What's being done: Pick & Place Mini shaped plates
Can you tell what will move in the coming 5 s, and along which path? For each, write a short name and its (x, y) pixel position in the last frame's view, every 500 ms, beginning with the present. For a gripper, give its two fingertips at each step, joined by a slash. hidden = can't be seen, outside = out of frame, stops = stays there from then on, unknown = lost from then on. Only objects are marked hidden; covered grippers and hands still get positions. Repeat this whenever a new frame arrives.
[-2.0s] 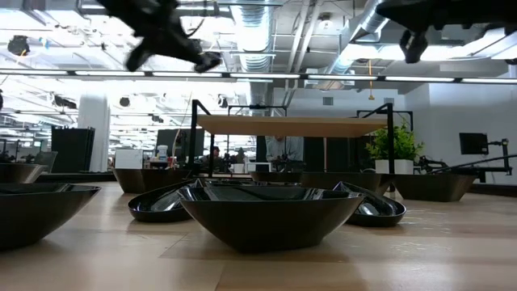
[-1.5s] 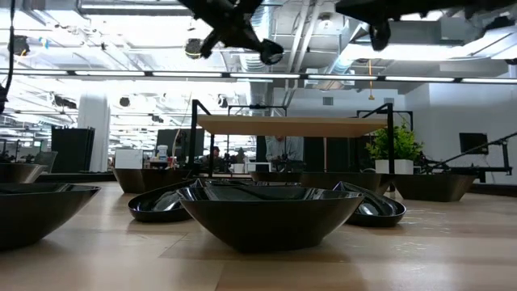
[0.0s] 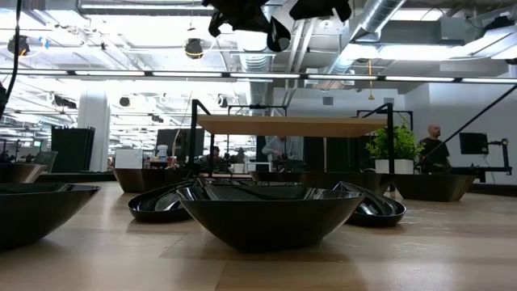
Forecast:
black teardrop mini plate: (278, 35) (279, 34) (279, 34) (280, 33) (281, 31) (281, 31) (282, 31) (281, 30) (305, 52) (331, 74) (344, 91)
robot's left gripper: (271, 30)/(271, 30) (271, 29)/(271, 29) (271, 28)/(271, 28) (271, 27)/(271, 27) (272, 26)/(272, 26) (272, 26)/(272, 26) (272, 25)/(274, 25) (267, 22)/(275, 16) (236, 22)/(247, 13) (216, 43)/(226, 32) (205, 48)/(214, 38)
robot's right gripper: (292, 14)/(295, 17) (280, 21)/(283, 23) (281, 22)/(284, 24) (281, 22)/(284, 24) (281, 27)/(282, 27) (281, 27)/(281, 27) (281, 27)/(281, 27) (281, 27)/(281, 27) (305, 50)/(306, 50) (333, 80)/(333, 80) (344, 93)/(344, 93)

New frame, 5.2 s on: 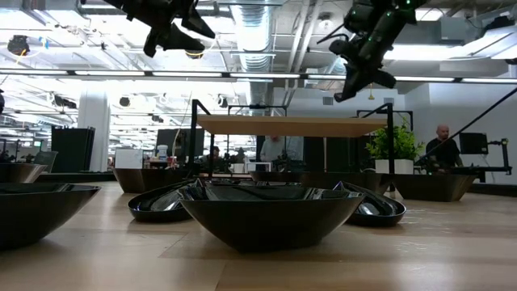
black teardrop mini plate: (345, 96) (348, 104) (347, 113) (346, 115) stops
robot's right gripper: (343, 99)/(343, 99) (343, 111)/(343, 111) (344, 114)/(345, 114) (342, 119)/(342, 119) (343, 118)/(343, 118) (341, 117)/(344, 119) (344, 102)/(348, 105) (349, 114)/(350, 115) stops

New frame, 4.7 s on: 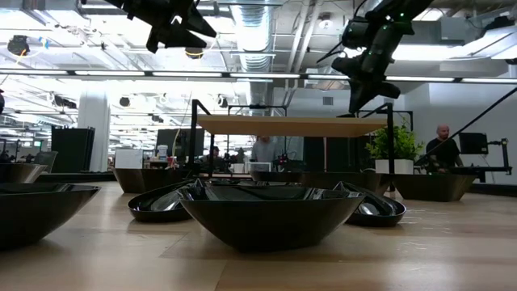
robot's left gripper: (207, 45)/(215, 36) (207, 44)/(216, 35) (207, 45)/(215, 36) (210, 35)/(217, 24) (205, 41)/(211, 28) (183, 37)/(185, 23) (137, 9)/outside (123, 20)/outside stops
robot's right gripper: (350, 114)/(350, 114) (350, 107)/(351, 108) (383, 66)/(383, 66) (398, 28)/(398, 29) (417, 26)/(417, 28) (363, 86)/(363, 86) (363, 117)/(367, 122) (368, 149)/(378, 158) (374, 169)/(383, 177) (365, 178)/(375, 185) (363, 180)/(373, 187)

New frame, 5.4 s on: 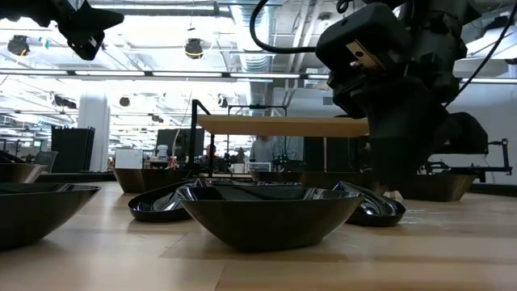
black teardrop mini plate: (370, 205) (370, 205) (370, 205) (371, 206) (372, 206) (372, 206) (379, 206) (404, 182) (368, 11) (326, 51) (336, 75)
robot's right gripper: (376, 180)/(385, 187) (357, 176)/(376, 189) (361, 188)/(379, 200) (362, 195)/(378, 204) (365, 197)/(376, 203) (368, 198)/(374, 202) (370, 200)/(370, 200) (387, 189)/(387, 189) (351, 24)/(351, 24) (325, 60)/(325, 60) (351, 81)/(351, 81)

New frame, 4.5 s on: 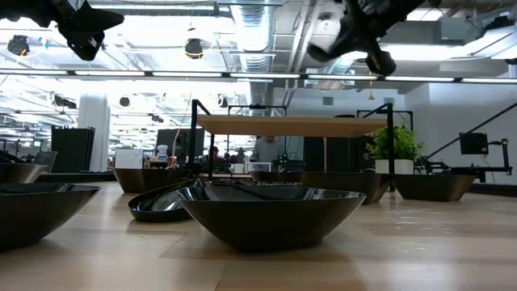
black teardrop mini plate: (326, 51) (336, 75) (342, 97) (343, 107) (344, 113) (343, 116) stops
robot's left gripper: (123, 17)/outside (124, 17)/outside (127, 19)/outside (128, 19)/outside (128, 18)/outside (128, 17)/outside (128, 16)/outside (128, 16)/outside (128, 15)/outside (130, 10)/outside outside
robot's right gripper: (325, 60)/(325, 60) (351, 81)/(351, 81) (343, 103)/(343, 103) (348, 108)/(348, 108) (349, 110)/(349, 110) (348, 116)/(348, 116) (347, 116)/(347, 116) (343, 115)/(349, 116) (352, 83)/(356, 86) (357, 37)/(358, 43) (368, 36)/(367, 43)

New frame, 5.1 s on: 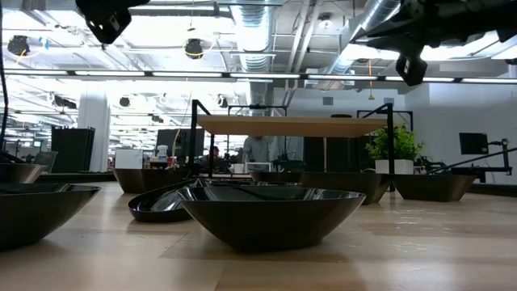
robot's left gripper: (149, 0)/outside (172, 87)/(174, 55) (161, 156)/(180, 131) (181, 114)/(200, 84) (156, 159)/(180, 143) (158, 173)/(185, 156) (155, 196)/(183, 182) (158, 195)/(185, 181) (158, 196)/(186, 182) (162, 194)/(181, 184) (167, 191)/(170, 189)
robot's right gripper: (369, 32)/(368, 39) (380, 17)/(377, 24) (395, 3)/(391, 11) (397, 8)/(393, 16) (397, 14)/(393, 22) stops

